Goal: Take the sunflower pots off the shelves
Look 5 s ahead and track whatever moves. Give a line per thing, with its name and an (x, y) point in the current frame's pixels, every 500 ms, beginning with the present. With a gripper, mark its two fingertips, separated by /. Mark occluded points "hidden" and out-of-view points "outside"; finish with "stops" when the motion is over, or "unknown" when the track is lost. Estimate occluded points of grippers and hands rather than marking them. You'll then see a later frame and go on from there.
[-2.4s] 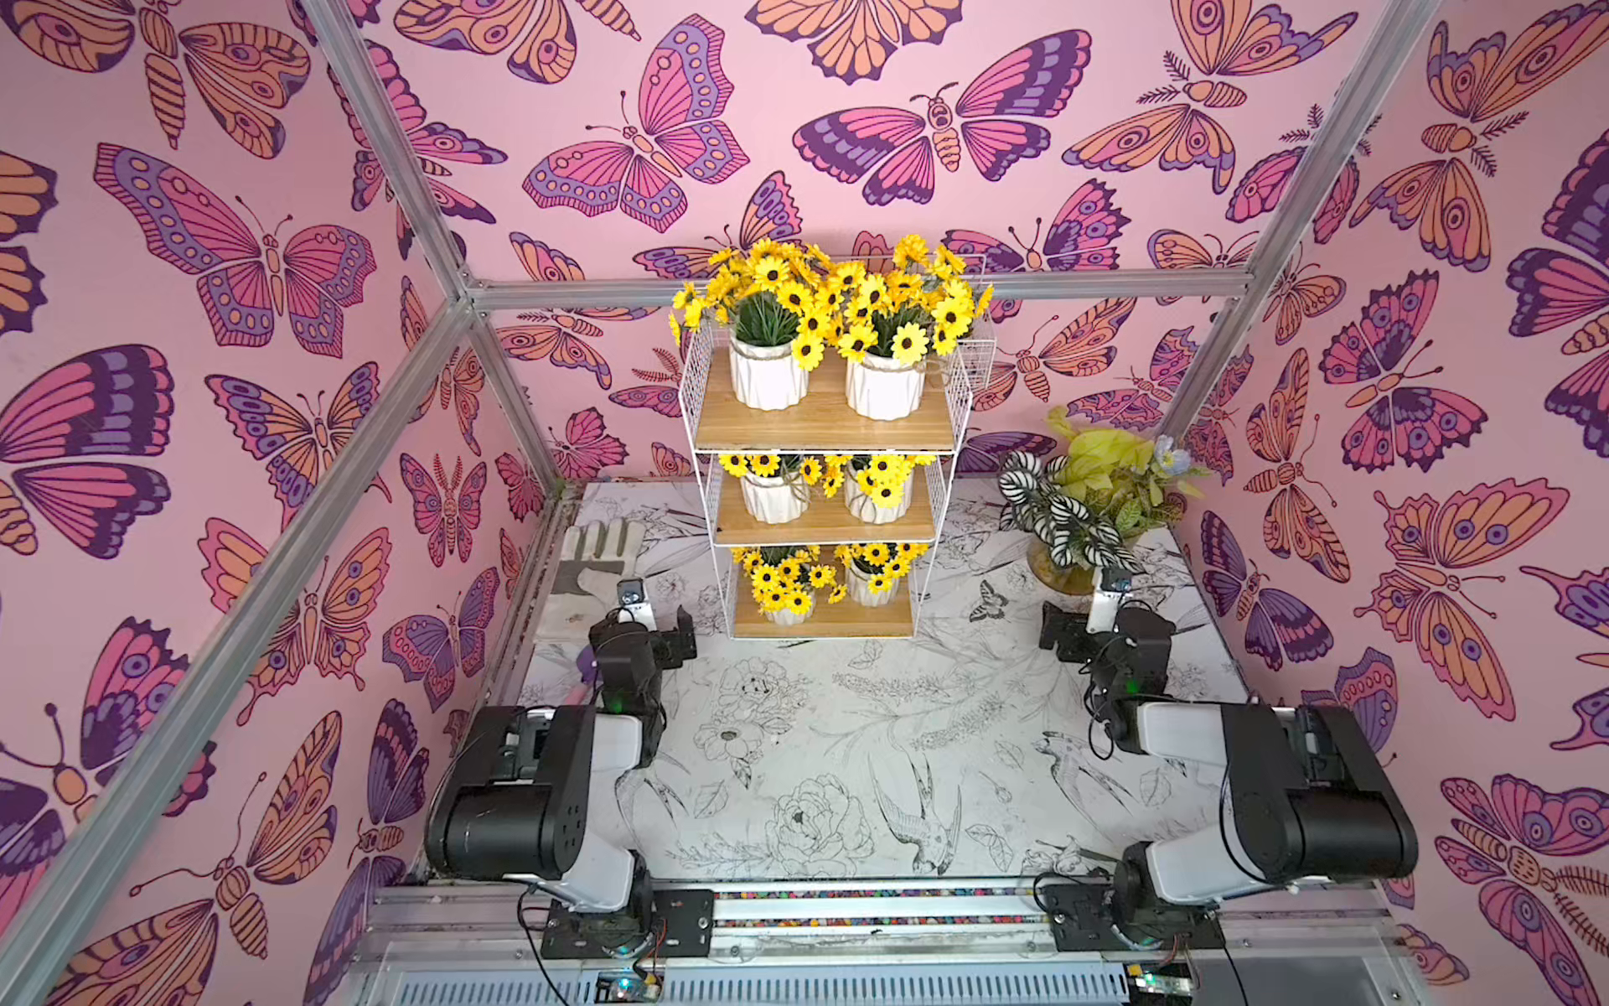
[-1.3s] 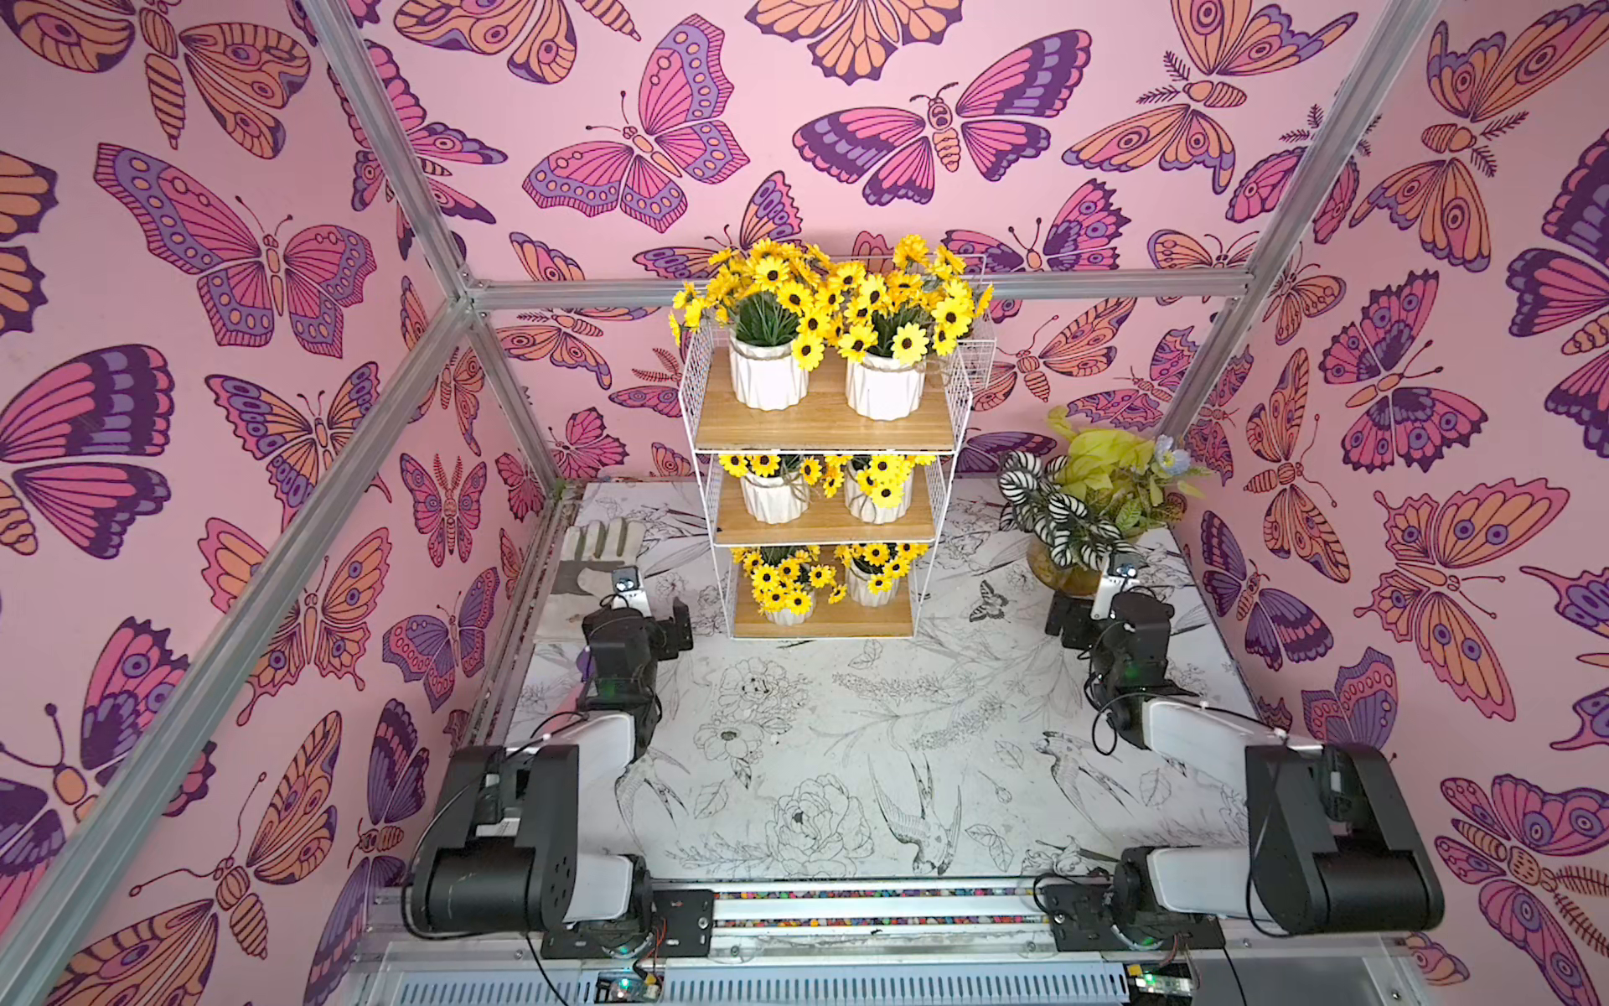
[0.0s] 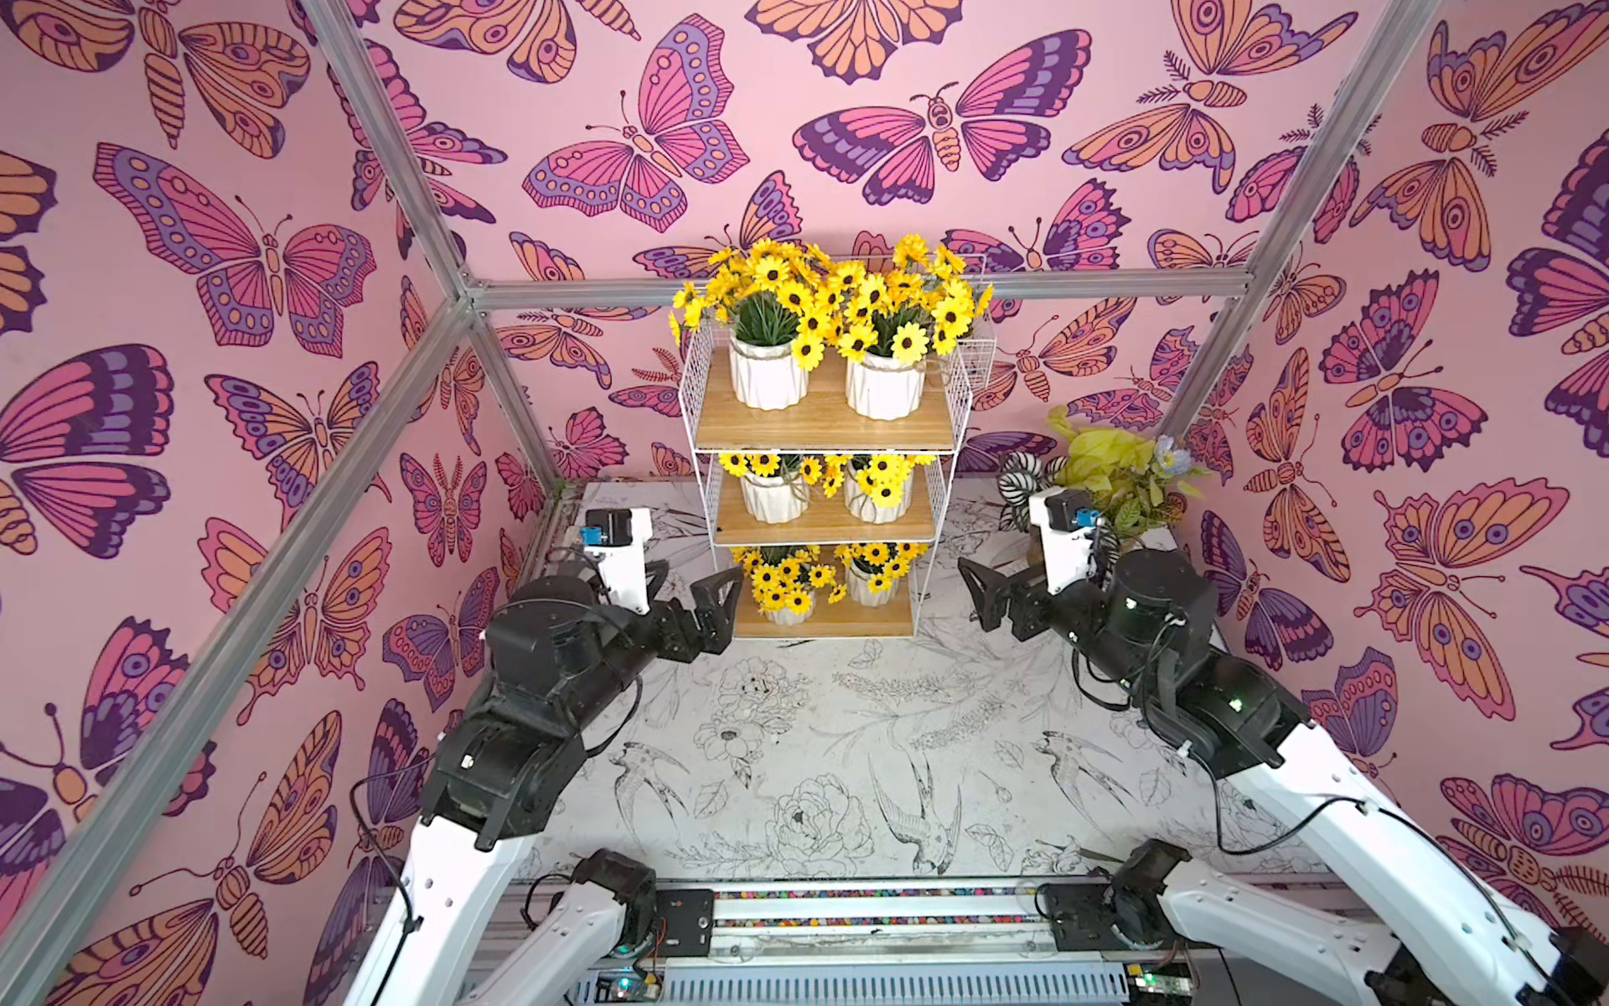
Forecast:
white sunflower pot: (759, 322) (759, 322) (759, 322) (761, 320) (763, 317) (764, 314) (764, 311) (764, 308) (758, 320) (749, 347) (739, 367)
robot's left gripper: (672, 566)/(743, 573) (731, 487)/(804, 504) (769, 423)/(846, 443) (758, 394)/(839, 408) (755, 380)/(834, 389) (733, 366)/(811, 367) (740, 353)/(817, 352) (746, 346)/(816, 345) (745, 359)/(815, 362) (738, 387)/(810, 394) (738, 406)/(807, 413)
robot's right gripper: (959, 562)/(1027, 532) (941, 526)/(1010, 488) (925, 518)/(995, 479) (934, 522)/(1004, 481) (937, 521)/(1008, 480) (935, 524)/(1005, 482) (925, 531)/(993, 489) (920, 542)/(987, 500) stops

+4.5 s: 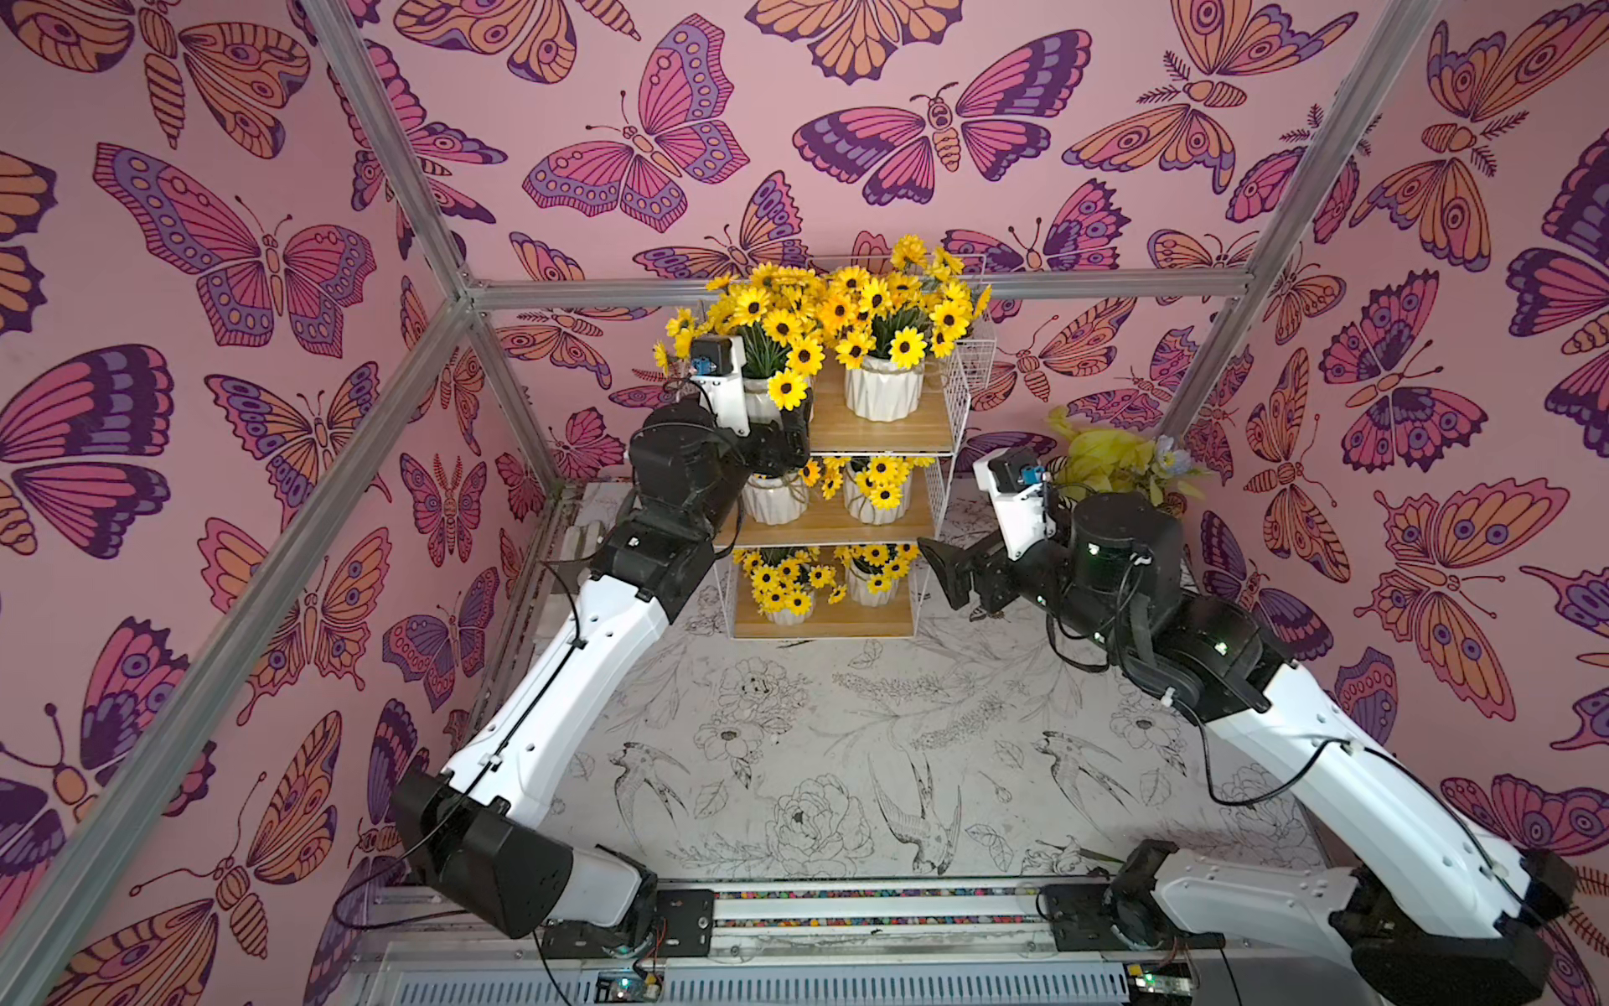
white sunflower pot: (749, 347) (739, 367) (727, 397) (653, 457) (615, 531) (617, 573) (629, 573) (646, 561) (641, 553) (641, 573) (651, 592)
robot's left gripper: (738, 387)/(810, 394) (738, 406)/(807, 413) (726, 433)/(795, 443) (651, 494)/(727, 498) (601, 580)/(676, 566) (601, 630)/(666, 606) (615, 618)/(674, 593) (635, 608)/(690, 586) (632, 596)/(685, 572) (634, 622)/(685, 596) (644, 639)/(697, 615)
robot's right gripper: (919, 541)/(985, 500) (916, 544)/(981, 503) (913, 545)/(978, 504) (893, 562)/(950, 514) (866, 595)/(913, 538) (858, 609)/(904, 551) (856, 626)/(898, 567) (854, 629)/(896, 572) (848, 634)/(890, 577) (840, 642)/(880, 583) (831, 651)/(871, 591)

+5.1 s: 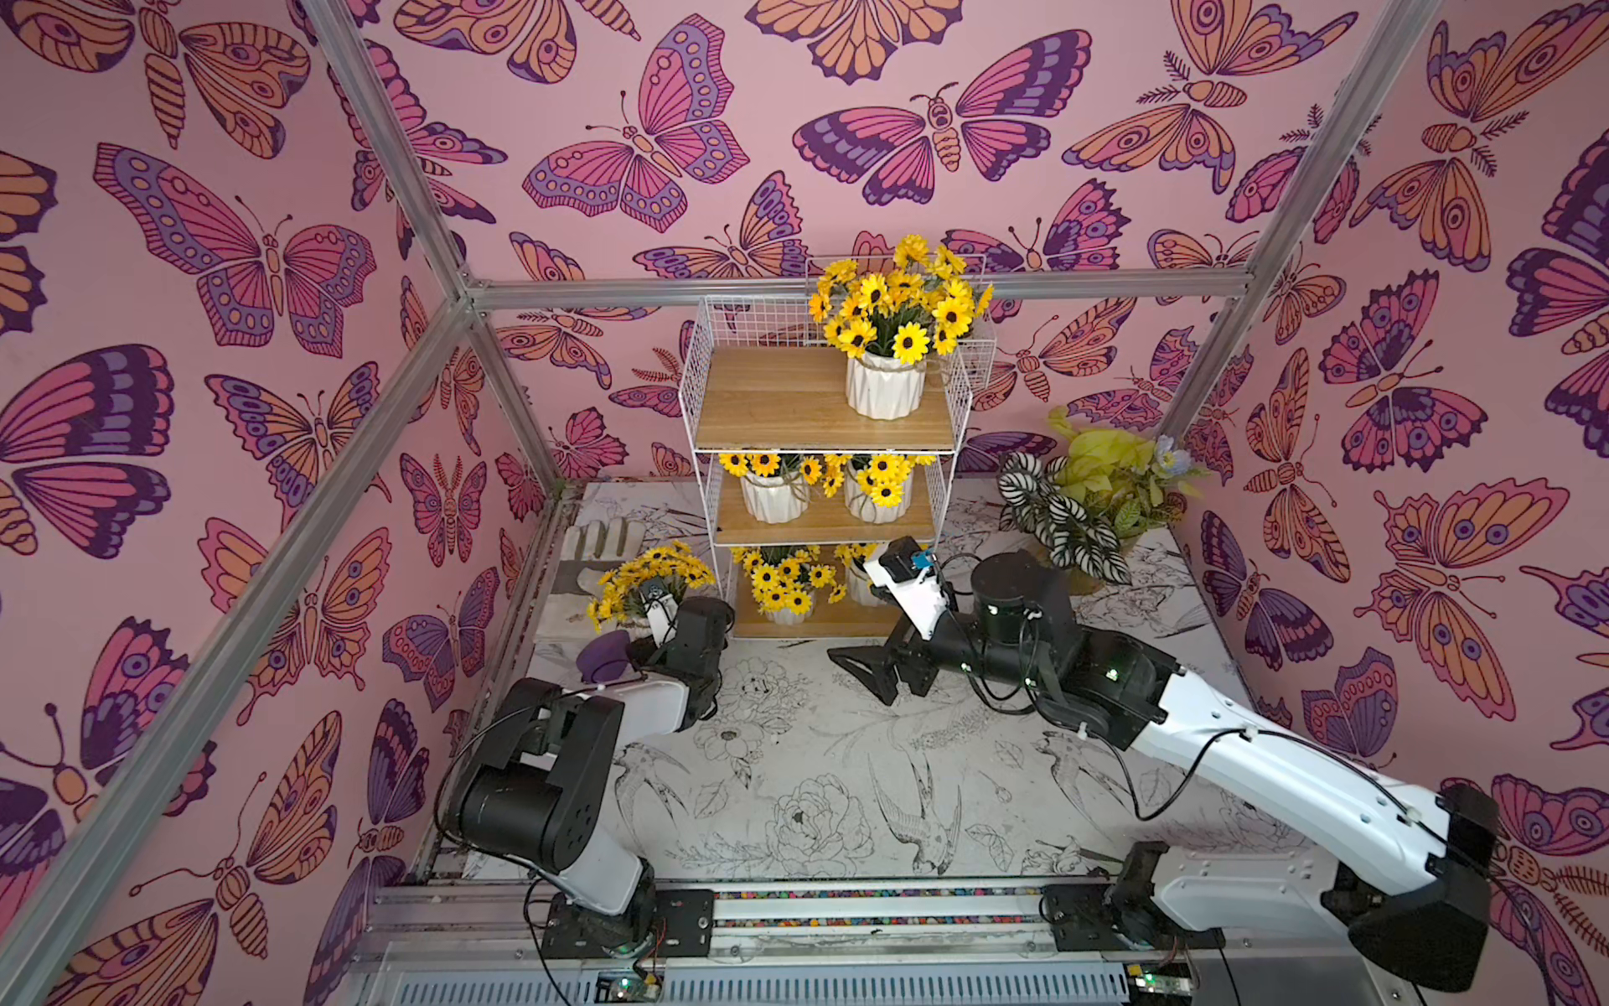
white sunflower pot: (654, 596) (658, 610) (664, 627) (667, 629) (669, 631) (665, 625) (661, 619) stops
robot's left gripper: (643, 641)/(696, 617) (649, 655)/(699, 625) (654, 671)/(709, 639) (664, 683)/(721, 651) (677, 695)/(735, 666) (678, 689)/(735, 661) (660, 669)/(716, 639) (655, 655)/(709, 626) (649, 663)/(705, 634) (657, 650)/(719, 626) (678, 604)/(741, 598)
robot's right gripper: (830, 653)/(869, 593) (831, 658)/(870, 597) (832, 662)/(872, 602) (831, 666)/(870, 606) (835, 663)/(874, 603) (841, 658)/(883, 598) (842, 657)/(885, 598) (843, 655)/(888, 597) (846, 634)/(895, 578) (831, 553)/(895, 504) (833, 475)/(911, 434)

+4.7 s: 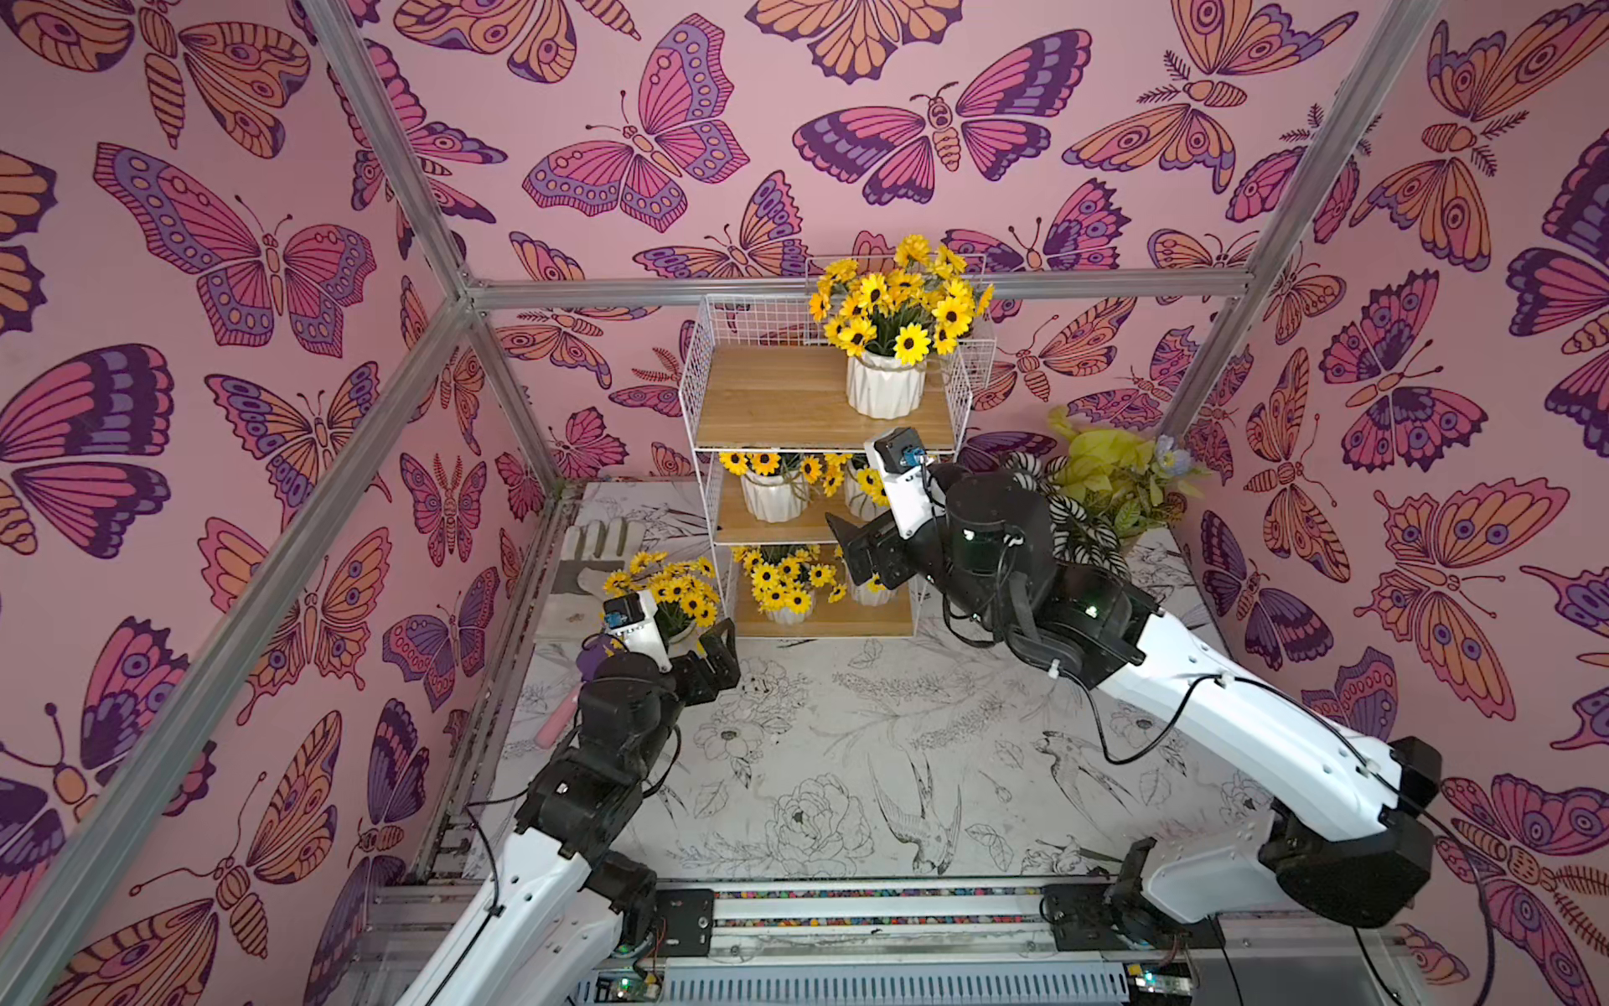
white sunflower pot: (895, 327) (895, 327) (895, 327) (895, 327) (895, 323) (891, 318) (885, 317) (879, 342) (894, 394) (991, 489) (1039, 542)
robot's left gripper: (667, 638)/(730, 623) (687, 568)/(748, 570) (711, 540)/(772, 551) (725, 540)/(786, 554) (741, 532)/(801, 550) (747, 532)/(807, 551) (750, 535)/(809, 554) (743, 541)/(805, 558) (740, 541)/(802, 560) (741, 555)/(802, 573) (750, 575)/(808, 592)
robot's right gripper: (828, 517)/(898, 472) (828, 461)/(907, 425) (828, 428)/(909, 406) (852, 391)/(934, 383) (844, 376)/(924, 371) (839, 364)/(916, 359) (834, 356)/(906, 350) (817, 370)/(887, 354) (841, 450)/(911, 416) (941, 549)/(1015, 518) (974, 593)/(1045, 580)

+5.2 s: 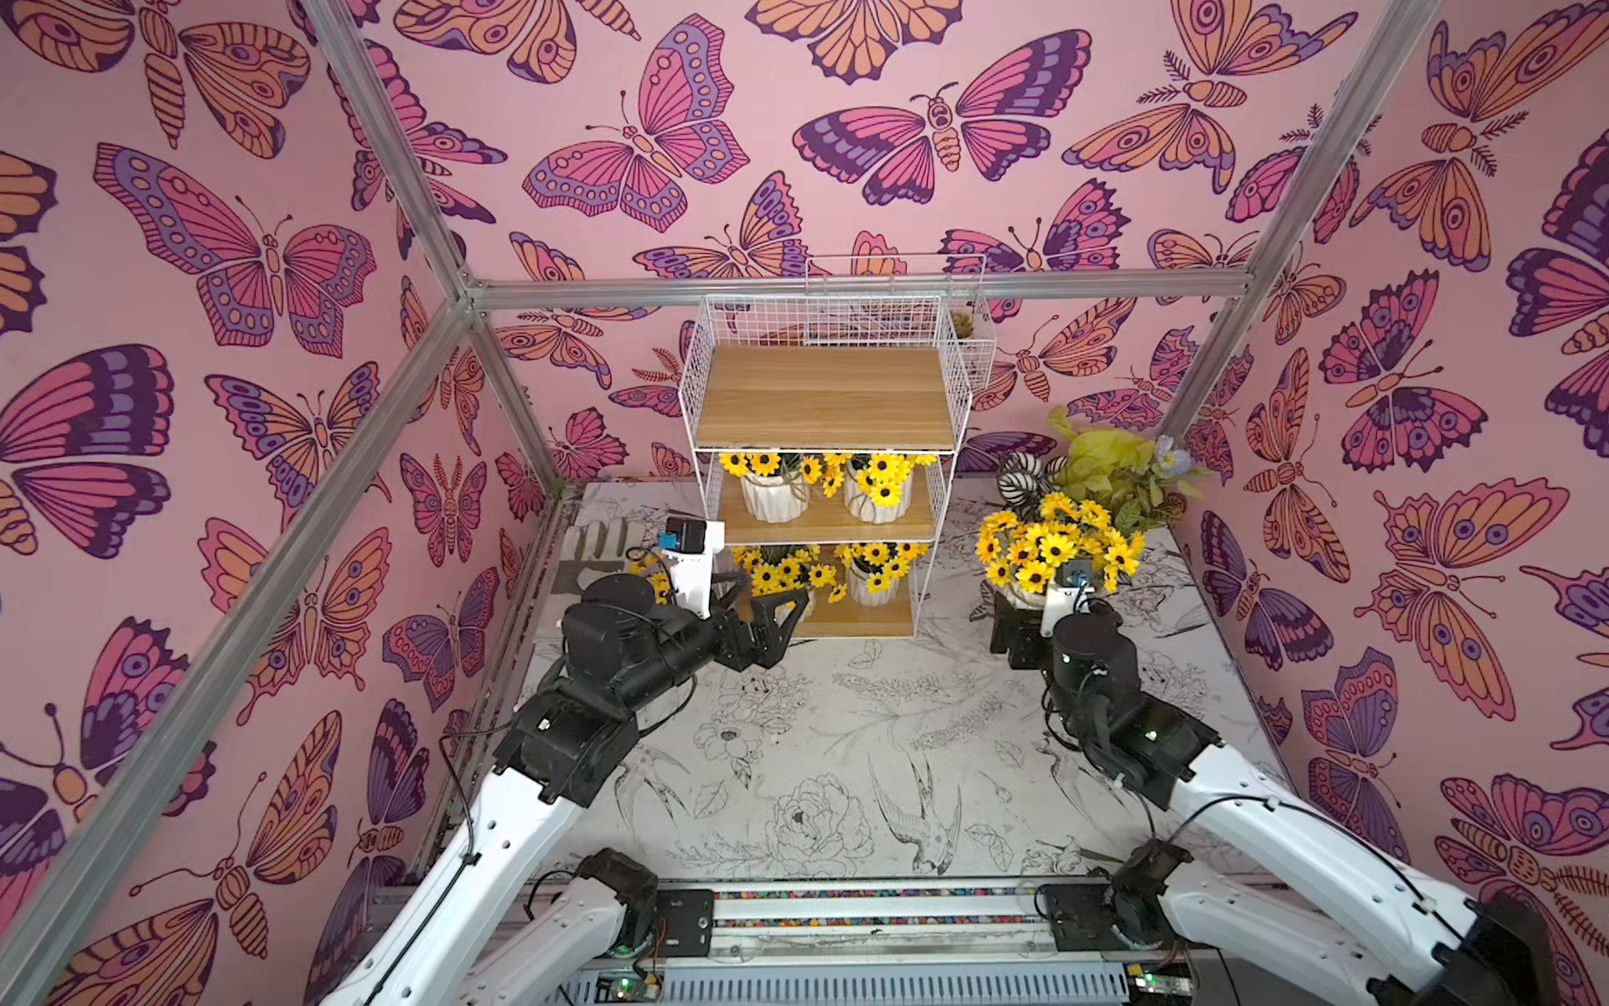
white sunflower pot: (1053, 558) (1019, 557) (999, 556) (991, 571) (991, 586) (990, 595) (988, 603) (988, 607) (989, 601) (990, 594) (991, 587)
robot's left gripper: (749, 579)/(808, 596) (753, 589)/(811, 606) (756, 587)/(813, 603) (757, 592)/(813, 605) (753, 598)/(810, 611) (753, 609)/(809, 622) (747, 612)/(803, 625) (743, 615)/(799, 629) (742, 618)/(797, 632) (748, 623)/(804, 633) (760, 626)/(815, 636)
robot's right gripper: (996, 596)/(1064, 595) (972, 602)/(1032, 603) (951, 591)/(1007, 591) (946, 608)/(1000, 610) (946, 613)/(1000, 618) (945, 617)/(999, 624) (939, 633)/(996, 639) (942, 650)/(1002, 655) (951, 663)/(1012, 670) (966, 662)/(1027, 674) (990, 648)/(1050, 666)

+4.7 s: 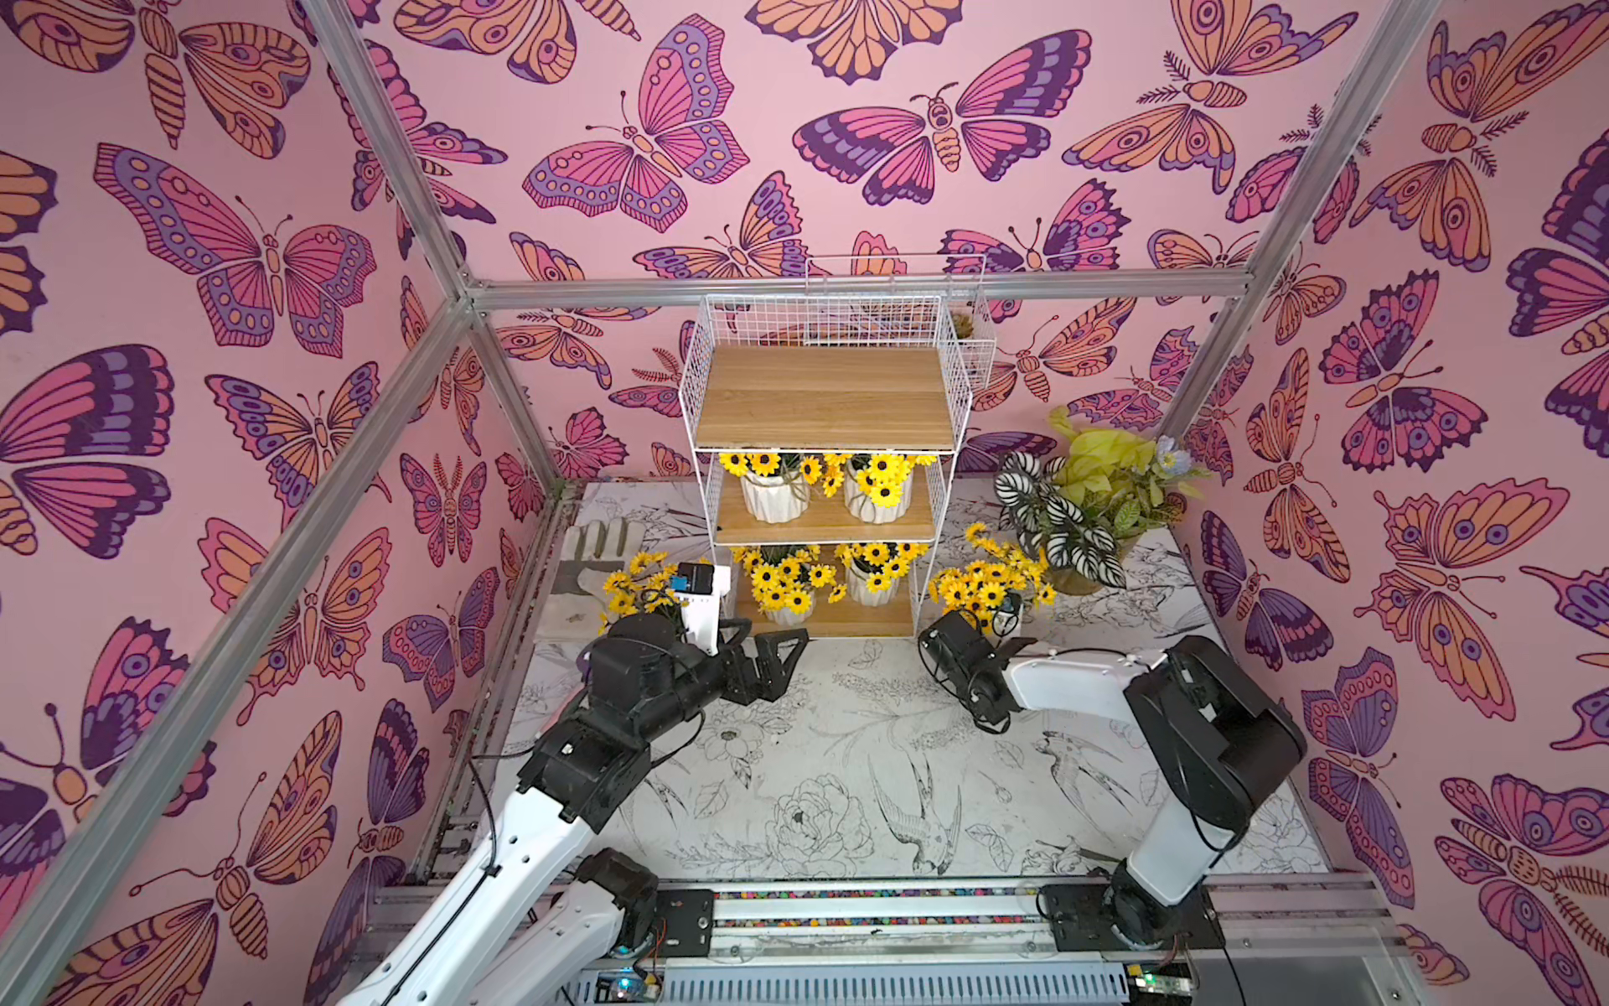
robot's left gripper: (752, 624)/(807, 635) (772, 628)/(829, 640) (770, 602)/(839, 621) (766, 559)/(840, 573) (771, 531)/(844, 540) (751, 512)/(822, 514) (753, 492)/(822, 492) (752, 477)/(821, 477) (756, 464)/(823, 462) (758, 464)/(821, 462) (751, 480)/(815, 481)
robot's right gripper: (979, 657)/(1040, 672) (999, 645)/(1059, 664) (982, 631)/(1051, 644) (929, 655)/(988, 632) (904, 644)/(959, 606) (897, 648)/(951, 609) (889, 647)/(943, 609) (883, 650)/(936, 613) (878, 653)/(931, 617) stops

